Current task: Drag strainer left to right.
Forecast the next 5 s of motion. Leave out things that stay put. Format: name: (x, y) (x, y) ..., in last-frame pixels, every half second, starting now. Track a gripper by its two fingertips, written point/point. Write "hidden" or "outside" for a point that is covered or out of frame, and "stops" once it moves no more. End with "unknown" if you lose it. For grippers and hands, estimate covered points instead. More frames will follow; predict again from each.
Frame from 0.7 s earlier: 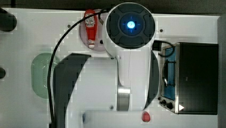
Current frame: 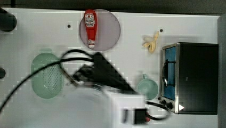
green oval strainer: (48, 76) (48, 76) (48, 76) (48, 76) (49, 75) (52, 75) (58, 75) (69, 76) (85, 76) (99, 76) (112, 76)
gripper: (113, 97)/(92, 74) (65, 86)/(51, 69) (52, 91)/(45, 75) (45, 83)/(43, 68) (57, 85)/(57, 70) (63, 80)/(62, 66) (71, 84)/(72, 70) (82, 85)/(83, 71) (95, 82)/(96, 68) (107, 82)/(108, 69) (121, 80)/(122, 67)

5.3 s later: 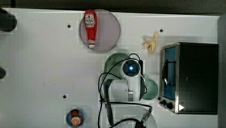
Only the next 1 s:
gripper: (127, 82)/(128, 68) (130, 81)/(129, 67) (133, 76)/(126, 61)

